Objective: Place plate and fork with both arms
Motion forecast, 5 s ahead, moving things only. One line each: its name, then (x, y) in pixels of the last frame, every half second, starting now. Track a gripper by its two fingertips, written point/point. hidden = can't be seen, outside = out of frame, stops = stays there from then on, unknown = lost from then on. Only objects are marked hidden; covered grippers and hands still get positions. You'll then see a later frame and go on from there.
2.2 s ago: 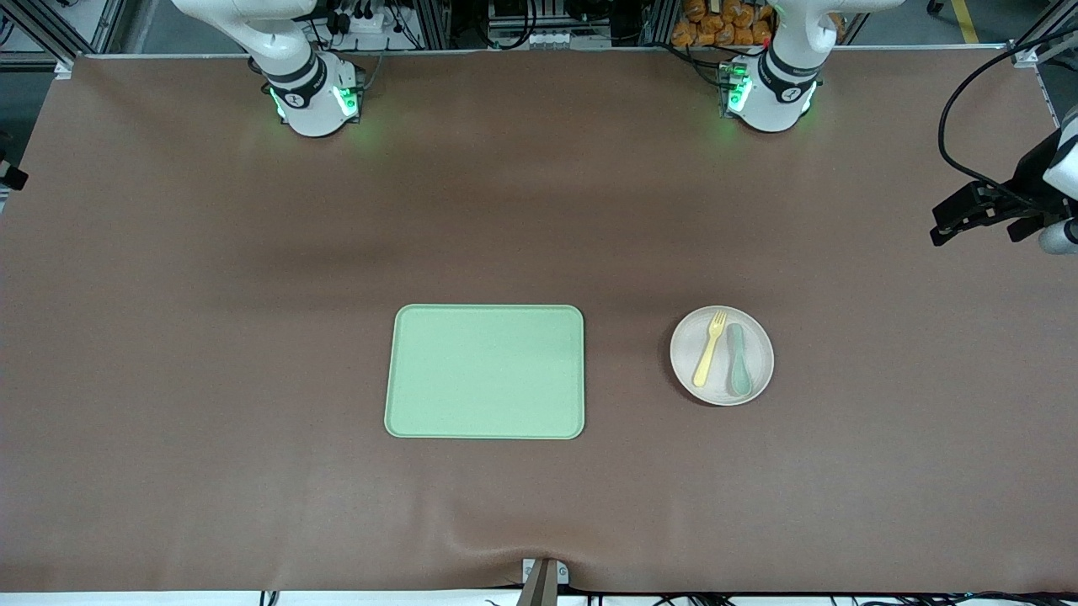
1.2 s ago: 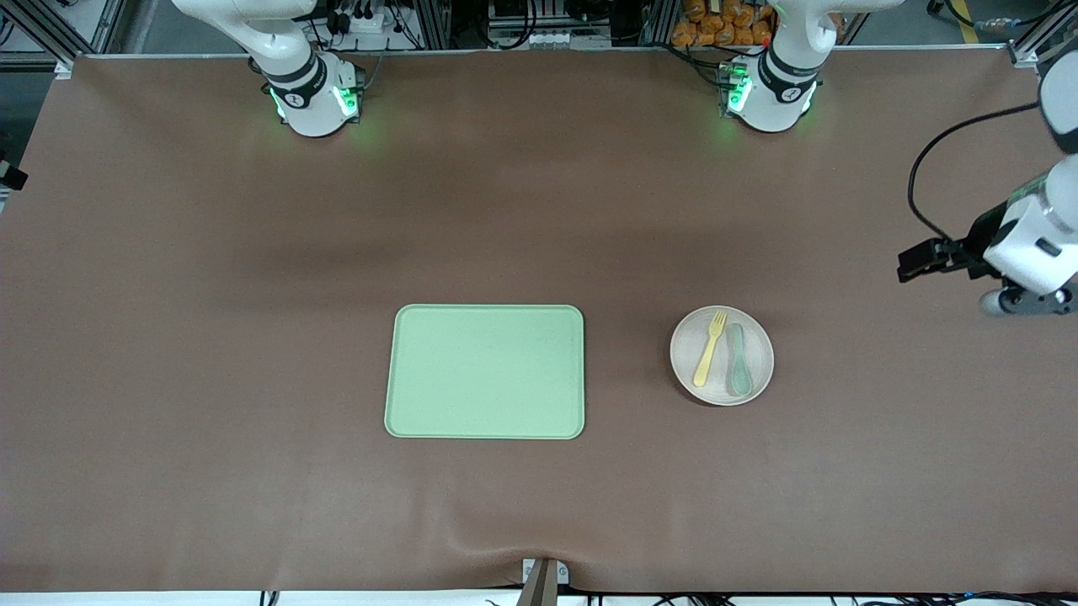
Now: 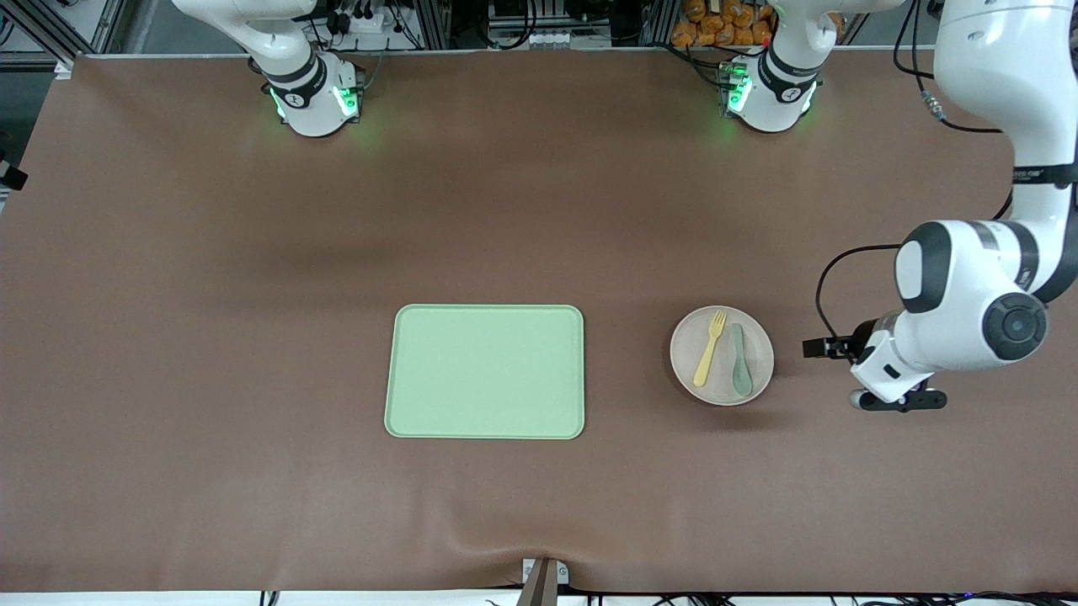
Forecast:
round beige plate: (723, 355) (723, 355) (723, 355) (723, 355) (723, 355) (723, 355) (724, 358) (724, 362) (713, 364) (695, 364) (656, 364)
yellow fork: (709, 348) (709, 348) (709, 348) (709, 348) (709, 348) (710, 348) (711, 352) (710, 355) (699, 356) (683, 357) (645, 357)
green spoon: (739, 360) (739, 360) (739, 360) (739, 360) (739, 360) (740, 360) (741, 362) (741, 365) (731, 365) (716, 364) (680, 364)
robot's left gripper: (808, 352)/(857, 350) (776, 362)/(822, 361) (764, 367)/(800, 366) (756, 367)/(786, 368) (755, 366)/(776, 366) (760, 366)/(772, 366) (763, 366)/(770, 366) (764, 366)/(768, 367) (762, 367)/(764, 367) (745, 365)/(747, 366) (708, 364)/(710, 365)

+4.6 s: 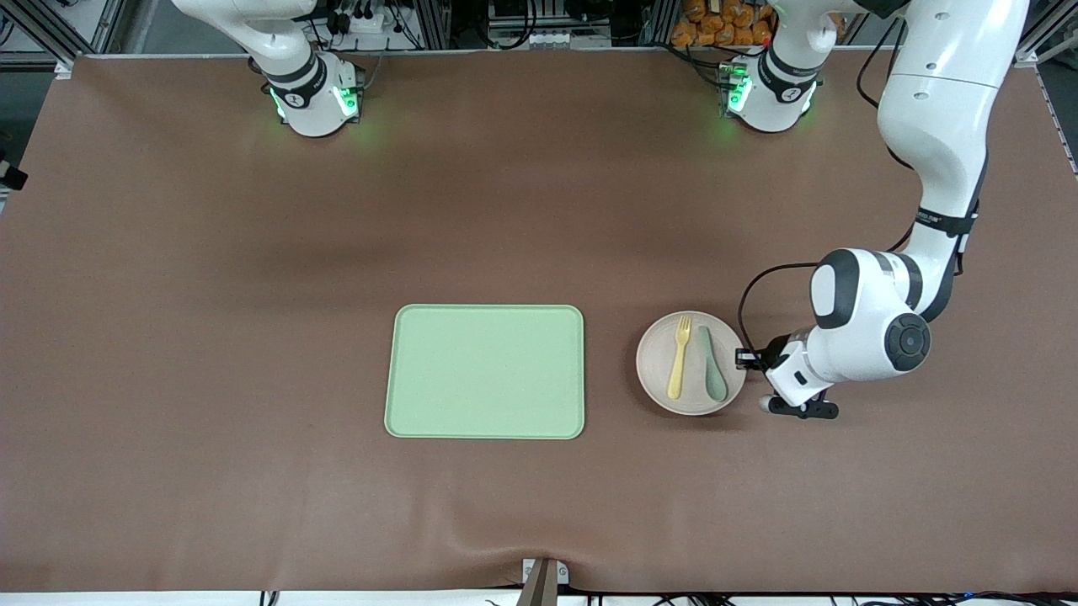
round beige plate: (691, 364) (646, 364) (607, 364) (565, 364) (523, 364) (507, 370) (498, 376) stops
yellow fork: (679, 357) (634, 357) (595, 357) (554, 358) (513, 358) (497, 366) (487, 373) stops
green spoon: (712, 364) (669, 364) (629, 362) (587, 362) (545, 362) (528, 368) (518, 373) stops
robot's left gripper: (738, 365)/(740, 365) (695, 362)/(697, 362) (653, 357)/(655, 357) (605, 359)/(607, 359) (565, 352)/(567, 352) (550, 362)/(552, 362) (538, 364)/(540, 363) (527, 363)/(541, 361) (519, 375)/(562, 370) (583, 397)/(630, 393) (669, 408)/(718, 412)
robot's right gripper: outside/(20, 182) outside/(20, 182) outside/(21, 183) outside/(22, 186) outside/(12, 188) outside/(11, 196) outside/(4, 220) outside/(15, 228) (44, 262)/(111, 266) (183, 291)/(245, 283) (357, 332)/(409, 311)

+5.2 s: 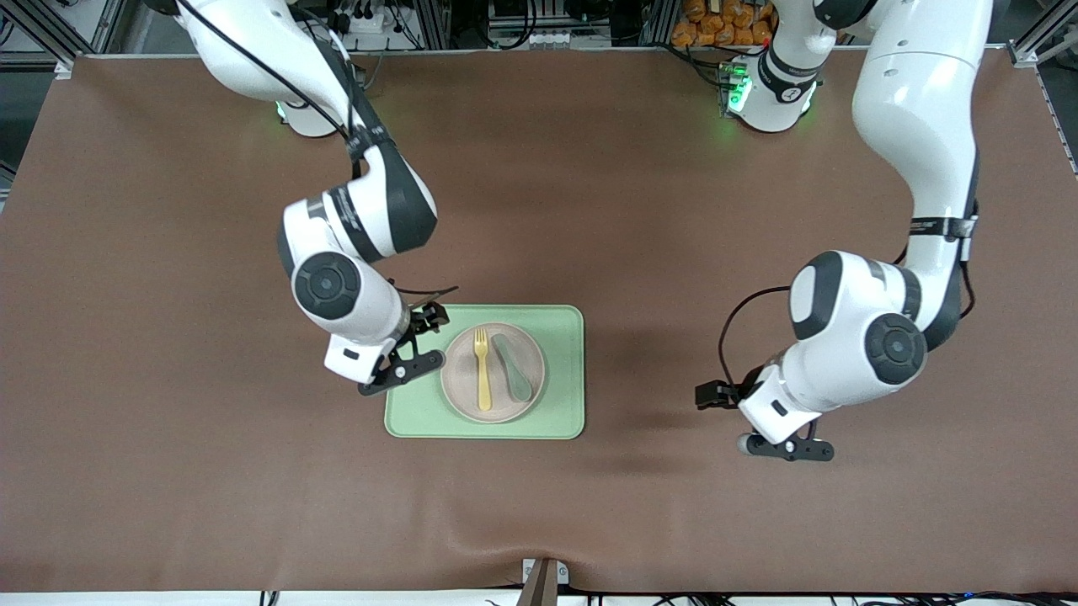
yellow fork: (483, 369) (483, 369) (483, 369) (483, 369) (483, 369) (483, 369) (483, 369) (483, 369) (485, 370) (473, 374) (453, 379)
robot's left gripper: (700, 405)/(750, 410) (770, 370)/(826, 376) (845, 310)/(908, 317) (914, 259)/(988, 261) (914, 255)/(989, 257) (926, 236)/(1002, 237) stops
robot's right gripper: (385, 349)/(434, 329) (426, 369)/(470, 349) (432, 377)/(474, 358) (450, 373)/(487, 356) (456, 369)/(493, 353) (457, 369)/(491, 354) (458, 367)/(492, 353) (462, 368)/(494, 355) (478, 364)/(482, 362) stops

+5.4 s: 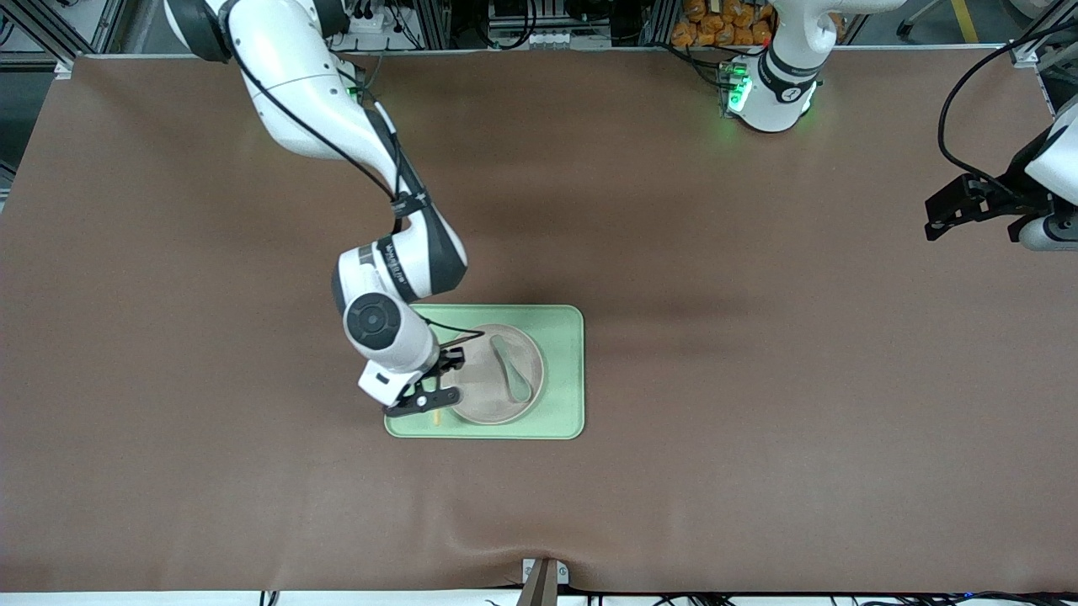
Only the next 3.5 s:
yellow fork: (436, 384) (423, 385) stops
robot's right gripper: (436, 373)/(441, 372) (401, 378)/(406, 377) (410, 374)/(415, 373) (415, 370)/(422, 369) (380, 374)/(419, 367) (220, 357)/(270, 350) (64, 250)/(123, 244) (56, 176)/(124, 179)

